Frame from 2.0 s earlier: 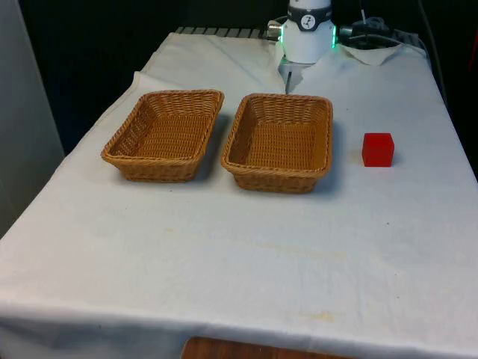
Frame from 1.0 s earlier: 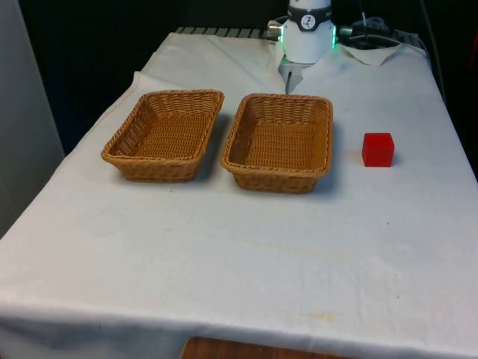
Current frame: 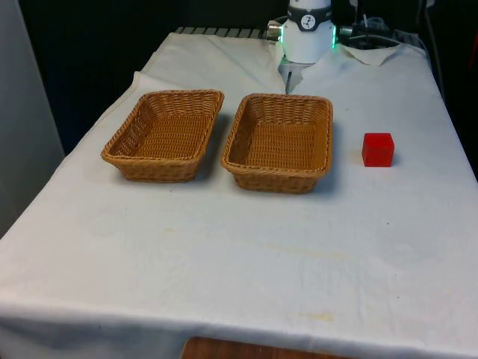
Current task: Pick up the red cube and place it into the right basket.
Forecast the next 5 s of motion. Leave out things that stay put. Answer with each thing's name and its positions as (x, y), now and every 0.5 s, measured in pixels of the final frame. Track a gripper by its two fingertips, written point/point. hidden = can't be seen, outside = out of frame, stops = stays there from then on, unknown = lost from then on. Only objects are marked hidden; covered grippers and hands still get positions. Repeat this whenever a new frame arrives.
black two-finger gripper: (356, 22)/(417, 25) (358, 49)/(416, 51) (361, 71)/(418, 73) (358, 84)/(412, 84) (359, 99)/(412, 99) (361, 114)/(413, 113) (363, 129)/(415, 128) (371, 133)/(423, 132) (360, 135)/(411, 133) (354, 139)/(404, 138) (353, 146)/(402, 145)

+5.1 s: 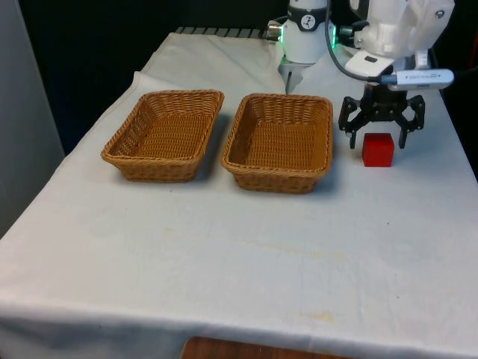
red cube: (378, 150) (378, 148) (382, 136) (376, 120) (354, 116) (330, 113) (300, 111) (267, 109) (236, 108) (208, 110) (186, 113)
black two-finger gripper: (353, 147)/(401, 147) (363, 150)/(393, 149) (367, 138)/(398, 137) (361, 122)/(392, 122) (338, 118)/(370, 118) (314, 115)/(345, 115) (283, 112)/(315, 114) (251, 110)/(282, 113) (220, 109)/(251, 112) (192, 110)/(223, 113) (171, 113)/(201, 116)

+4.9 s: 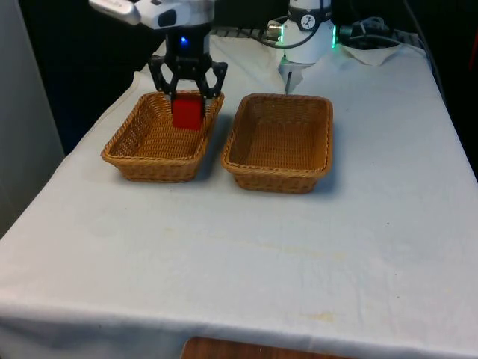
red cube: (188, 111) (179, 118) (170, 124) (164, 128) (164, 128) (163, 129) (145, 141) stops
black two-finger gripper: (173, 111)/(203, 115) (164, 117)/(194, 122) (155, 122)/(185, 128) (150, 126)/(180, 132) (150, 126)/(180, 132) (149, 125)/(181, 131) (142, 120)/(190, 126) (151, 108)/(200, 113) (173, 101)/(225, 103) (194, 94)/(247, 95) (215, 87)/(270, 88)

